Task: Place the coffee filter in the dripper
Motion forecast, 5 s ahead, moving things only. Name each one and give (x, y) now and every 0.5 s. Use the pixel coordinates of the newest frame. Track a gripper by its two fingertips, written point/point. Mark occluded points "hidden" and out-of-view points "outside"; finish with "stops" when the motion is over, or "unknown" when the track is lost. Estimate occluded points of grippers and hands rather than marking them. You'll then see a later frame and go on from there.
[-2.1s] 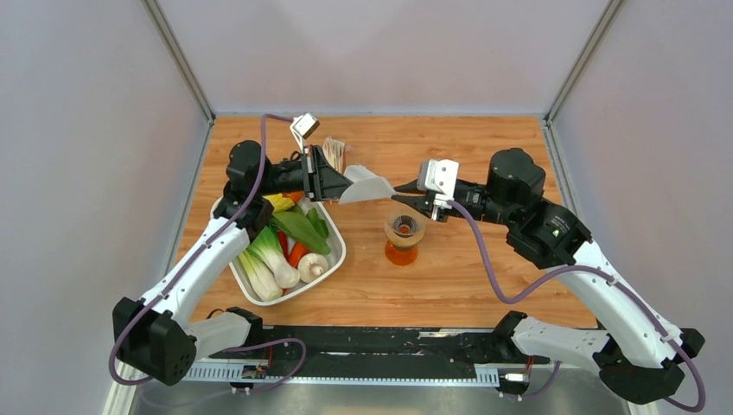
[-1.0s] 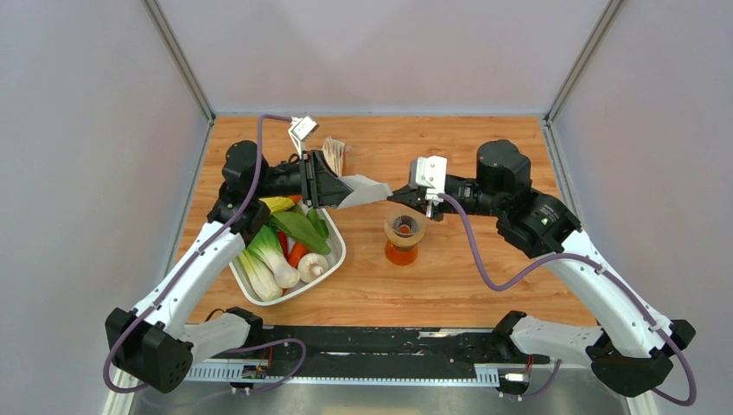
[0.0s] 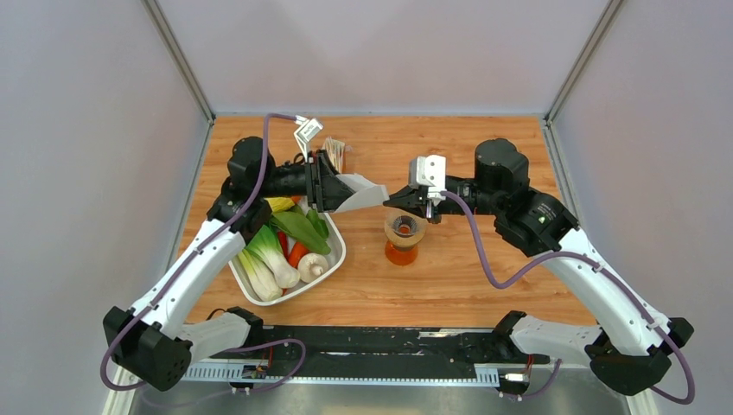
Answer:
white paper coffee filter: (359, 193) (355, 199) (357, 192) (358, 186) (356, 181) (355, 163) (366, 158) (369, 155) (373, 154) stops
robot's left gripper: (366, 196)/(367, 201) (369, 202)/(369, 207) (371, 202)/(371, 203) (370, 194)/(371, 196) (370, 189)/(370, 189) (356, 159)/(356, 159) (358, 144)/(358, 144) (359, 138)/(359, 138) (365, 137)/(365, 137) stops
robot's right gripper: (383, 202)/(383, 202) (381, 203)/(381, 203) (383, 200)/(383, 200) (383, 194)/(383, 194) (381, 193)/(381, 193) (393, 191)/(413, 150) (402, 151)/(432, 121) (386, 154)/(415, 130) (377, 148)/(403, 132) (379, 142)/(391, 135) (381, 141)/(385, 138)

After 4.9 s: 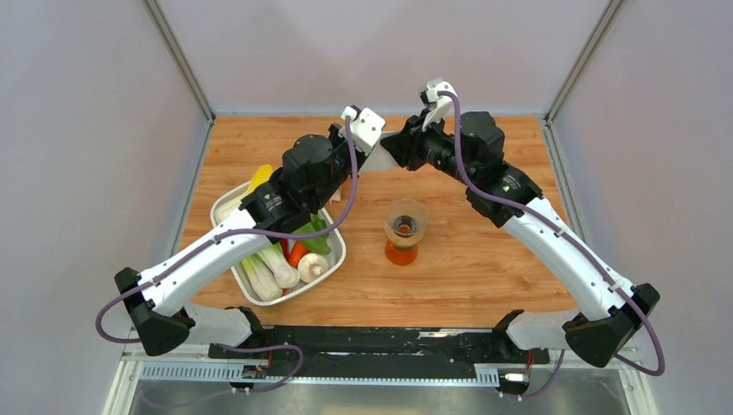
white paper coffee filter: (377, 154) (377, 155) (379, 154) (380, 153) (381, 152) (390, 158) (391, 177) (392, 196) (392, 211) (390, 194) (384, 141)
robot's left gripper: (366, 133)/(366, 133) (365, 133)/(365, 133) (365, 136)/(365, 136) (365, 134)/(365, 134) (368, 138)/(369, 138) (368, 149)/(385, 169) (333, 162)/(339, 190) (362, 201)/(360, 229) (378, 210)/(376, 230) (380, 220)/(380, 220) (377, 162)/(377, 162)
robot's right gripper: (382, 141)/(386, 138) (377, 142)/(383, 138) (383, 143)/(396, 136) (388, 147)/(392, 144) (387, 146)/(387, 146) (397, 152)/(397, 152) (404, 178)/(404, 178) (396, 202)/(396, 202) (393, 207)/(393, 207) (396, 200)/(394, 182) (424, 174)/(429, 135)

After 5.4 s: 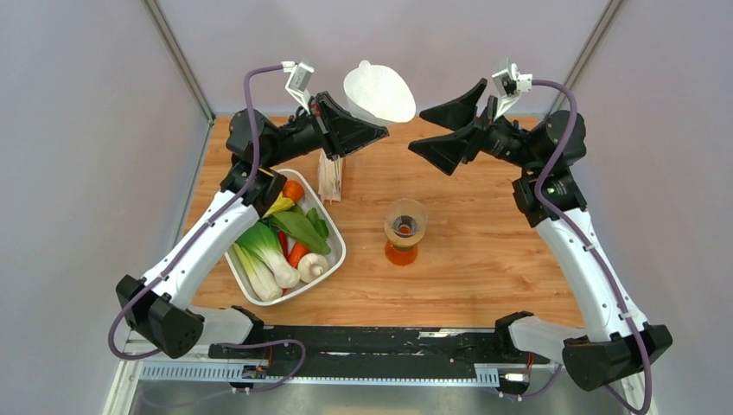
robot's left gripper: (387, 130)/(387, 130) (394, 124)/(394, 124) (397, 122)/(397, 122) (397, 123)/(397, 123) (394, 121)/(394, 121) (394, 123)/(394, 123) (380, 109)/(381, 118) (370, 94)/(370, 95) (364, 88)/(364, 88) (362, 79)/(362, 79) (362, 78)/(362, 78)
robot's right gripper: (409, 143)/(420, 113) (384, 124)/(394, 98) (381, 108)/(383, 103) (389, 100)/(389, 99) (403, 99)/(415, 75) (394, 99)/(396, 96) (394, 101)/(394, 101) (393, 104)/(393, 104) (398, 102)/(398, 102) (388, 124)/(396, 98) (370, 117)/(371, 111)

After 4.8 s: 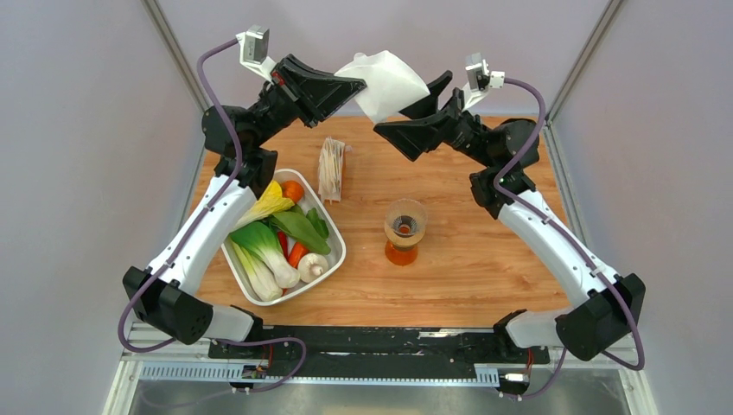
white paper coffee filter: (383, 84) (381, 83) (381, 83) (384, 94) (385, 102) (384, 104) (387, 103) (386, 120) (394, 146) (398, 161) (399, 164)
robot's left gripper: (362, 79)/(362, 79) (363, 79)/(363, 80) (376, 103)/(376, 107) (372, 98)/(372, 103) (370, 97)/(370, 97) (372, 102)/(372, 102) (381, 114)/(380, 119) (384, 129)/(384, 129) (386, 155)/(386, 155) (390, 166)/(390, 166) (390, 168)/(390, 168)
robot's right gripper: (376, 124)/(382, 98) (371, 114)/(371, 114) (370, 116)/(370, 116) (373, 128)/(373, 128) (379, 135)/(382, 119) (392, 110)/(392, 110) (398, 108)/(398, 108) (410, 118)/(420, 97) (425, 134)/(433, 108) (418, 139)/(422, 130) (417, 150)/(420, 138)

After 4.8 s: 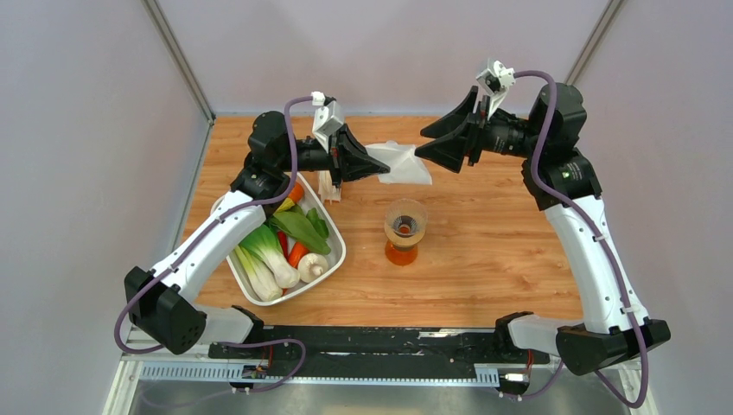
white paper coffee filter: (399, 164) (400, 164) (400, 161) (398, 168) (401, 171) (402, 170) (402, 173) (413, 160) (425, 147) (421, 146) (414, 148)
robot's left gripper: (390, 167)/(390, 167) (390, 168)/(390, 168) (391, 167)/(391, 167) (391, 169)/(391, 169) (391, 170)/(391, 170) (392, 171)/(392, 171) (393, 170)/(393, 170) (385, 149)/(391, 169) (372, 129)/(389, 143) (395, 128)/(416, 141) (402, 141)/(402, 141)
robot's right gripper: (416, 149)/(422, 131) (418, 148)/(419, 143) (415, 155)/(417, 150) (414, 167)/(417, 153) (416, 158)/(417, 153) (415, 160)/(416, 156) (413, 171)/(415, 161) (419, 154)/(419, 154) (438, 143)/(438, 143) stops

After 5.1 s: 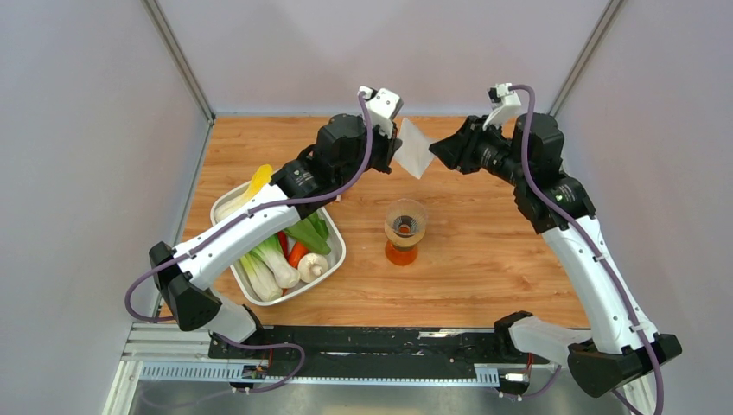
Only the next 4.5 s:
white paper coffee filter: (413, 148) (406, 156) (409, 155) (412, 156) (411, 162) (410, 167) (410, 167) (407, 169) (391, 188) (394, 209)
robot's left gripper: (401, 141)/(401, 141) (384, 132)/(384, 132) (389, 130)/(389, 130) (402, 143)/(402, 143) (403, 150)/(403, 150) (405, 150)/(405, 150) (407, 152)/(407, 152) (406, 154)/(406, 154) (391, 168)/(391, 168) (391, 201)/(391, 201)
robot's right gripper: (430, 146)/(437, 146) (442, 172)/(473, 139) (431, 180)/(455, 140) (415, 174)/(431, 129) (410, 184)/(421, 139) (413, 191)/(420, 154) (415, 184)/(420, 160) (417, 178)/(419, 167) (428, 204)/(446, 161) (435, 206)/(461, 173)

